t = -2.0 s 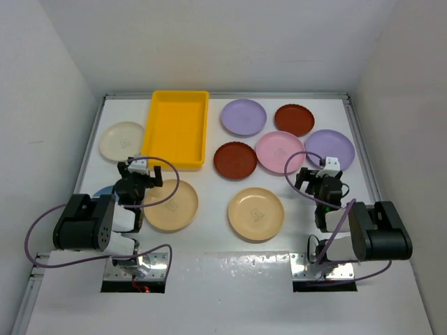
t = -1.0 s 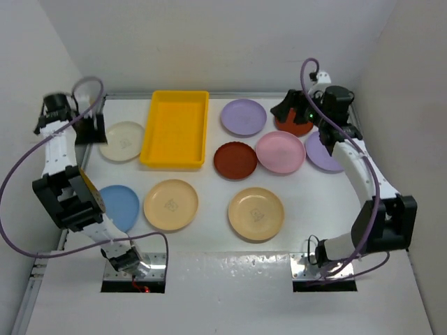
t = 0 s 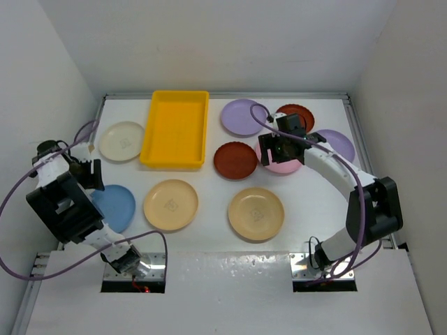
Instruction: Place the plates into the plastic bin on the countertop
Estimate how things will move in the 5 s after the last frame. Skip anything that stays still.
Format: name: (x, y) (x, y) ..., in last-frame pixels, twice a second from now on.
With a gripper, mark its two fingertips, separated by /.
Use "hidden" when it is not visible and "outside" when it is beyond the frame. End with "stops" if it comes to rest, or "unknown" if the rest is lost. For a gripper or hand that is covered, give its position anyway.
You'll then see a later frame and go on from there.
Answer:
blue plate: (110, 210) (110, 207) (119, 185) (157, 130) (174, 122) (176, 132) stops
tan plate: (256, 214) (256, 214) (256, 214) (256, 214) (255, 214) (255, 215) (253, 215) (245, 210) (202, 144) (173, 112) (169, 118)
robot's left gripper: (85, 190)/(103, 189) (89, 211)/(98, 210) (75, 177)/(75, 177) (121, 118)/(121, 118) (156, 126)/(156, 126) (151, 125)/(157, 125) (143, 112)/(150, 112) (119, 120)/(126, 120) (114, 123)/(121, 123) (106, 132)/(113, 131) (109, 137)/(116, 135)
robot's right gripper: (263, 161)/(281, 157) (268, 174)/(284, 170) (260, 174)/(272, 170) (267, 172)/(281, 172) (276, 191)/(291, 190) (279, 197)/(287, 196) (275, 197)/(289, 195) (269, 202)/(269, 202) (216, 116)/(216, 116) (198, 117)/(198, 117) (192, 121)/(192, 121)

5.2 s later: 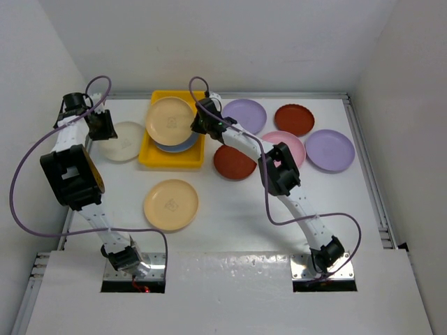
tan plate: (170, 121) (173, 130) stops
cream plate: (123, 141) (123, 141) (123, 141) (123, 141) (123, 141) (121, 141) (117, 142) (130, 119) (171, 120) (173, 129) (172, 131)
robot's left gripper: (109, 137)/(116, 136) (107, 137)/(118, 136) (103, 138)/(114, 136) (100, 138)/(111, 136) (97, 139)/(109, 136) (98, 149)/(109, 145) (97, 147)/(97, 147) (89, 86)/(89, 86) (151, 120)/(151, 120) (148, 131)/(154, 130) (137, 121)/(149, 127)
robot's right gripper: (194, 125)/(194, 125) (193, 126)/(197, 126) (190, 127)/(197, 127) (189, 130)/(199, 127) (190, 124)/(197, 122) (205, 121)/(211, 119) (229, 124)/(235, 123) (238, 131)/(243, 131) (245, 133)/(250, 132) (247, 136)/(255, 135) (250, 137)/(260, 136)

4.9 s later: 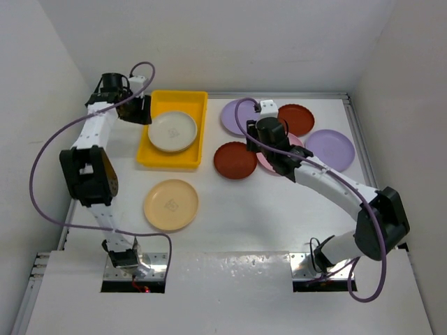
tan plate: (170, 204) (170, 204) (170, 203) (177, 185) (182, 133) (168, 124) (172, 130) stops
pink plate: (280, 152) (280, 152) (280, 152) (280, 152) (280, 152) (280, 152) (280, 151) (277, 136) (220, 127) (204, 130) (180, 111)
robot's left gripper: (139, 118)/(151, 122) (141, 191)/(152, 201) (151, 196)/(153, 198) (168, 166)/(168, 166) (156, 119)/(156, 119) (145, 120)/(145, 120) (143, 127)/(151, 127) (144, 99)/(160, 103) (182, 104)/(195, 112) (186, 119)/(186, 119) (153, 104)/(153, 104)
robot's right gripper: (249, 136)/(258, 135) (249, 141)/(259, 139) (252, 149)/(262, 147) (279, 148)/(297, 154) (296, 160)/(308, 169) (293, 166)/(303, 173) (294, 167)/(296, 169) (303, 142)/(303, 142) (243, 124)/(243, 124) (232, 125)/(232, 125) (228, 122)/(247, 125)

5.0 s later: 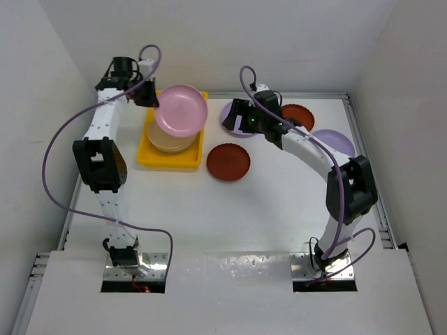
pink plate: (181, 110) (166, 121) (169, 127) (172, 129) stops
purple plate: (244, 117) (244, 117) (243, 117) (242, 115) (241, 114) (234, 105) (205, 121) (207, 126) (185, 111) (170, 118) (172, 125)
robot's left gripper: (158, 104)/(158, 104) (146, 119)/(146, 119) (144, 123)/(149, 123) (150, 124)/(151, 124) (150, 126)/(154, 126) (153, 107)/(168, 110) (182, 103)/(195, 110) (187, 114)/(187, 114) (165, 104)/(165, 104) (148, 116)/(150, 116) (144, 120)/(154, 119)
robot's right gripper: (226, 122)/(245, 124) (255, 123)/(273, 134) (259, 127)/(263, 132) (259, 128)/(259, 128) (259, 129)/(259, 129) (256, 109)/(256, 109) (232, 117)/(232, 117) (232, 121)/(232, 121) (219, 119)/(239, 120) (267, 122)/(289, 129) (331, 157)/(339, 165)

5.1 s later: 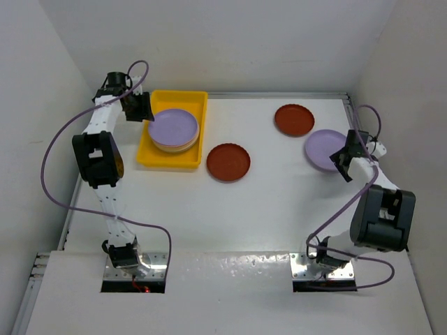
purple plate: (330, 150) (329, 151) (291, 137) (225, 121) (197, 126) (188, 119) (173, 125) stops
robot's left gripper: (143, 120)/(154, 119) (136, 106)/(149, 107) (161, 103)/(175, 108) (179, 101)/(193, 109) (183, 114)/(183, 114) (152, 98)/(152, 98) (147, 121)/(151, 120) (143, 126)/(151, 126) (147, 129)/(151, 129) (146, 129)/(153, 129) (169, 95)/(185, 103)
robot's right gripper: (337, 162)/(345, 174) (339, 168)/(339, 168) (334, 144)/(334, 144) (235, 124)/(235, 124) (226, 122)/(226, 122) (220, 121)/(240, 122) (231, 129)/(252, 129) (232, 128)/(253, 129) (239, 129)/(261, 130) (241, 128)/(262, 129) (254, 126)/(277, 127)

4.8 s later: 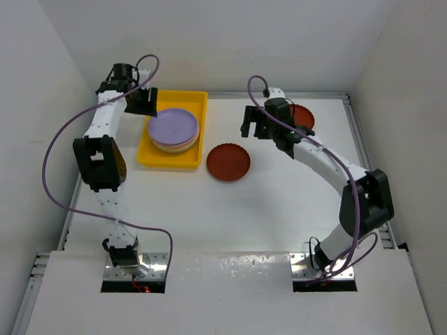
dark red plate: (228, 162) (228, 162) (228, 162) (237, 147) (178, 111) (171, 122) (171, 126) stops
dark red plate: (294, 120) (294, 120) (294, 120) (294, 120) (294, 120) (294, 120) (294, 120) (292, 122) (240, 120) (217, 126) (213, 125)
robot's left gripper: (143, 112)/(157, 115) (212, 126)/(223, 138) (213, 147)/(217, 152) (223, 137)/(223, 137) (154, 100)/(154, 100) (146, 112)/(158, 113) (137, 98)/(151, 100) (134, 97)/(150, 99) (179, 99)/(194, 108) (188, 105)/(200, 113) (195, 113)/(195, 113)
robot's right gripper: (244, 127)/(267, 128) (268, 129)/(292, 132) (273, 133)/(297, 136) (273, 133)/(297, 136) (271, 134)/(294, 137) (274, 134)/(296, 140) (304, 124)/(312, 134) (309, 132)/(309, 132) (260, 120)/(260, 120) (240, 124)/(240, 124) (237, 119)/(237, 119)

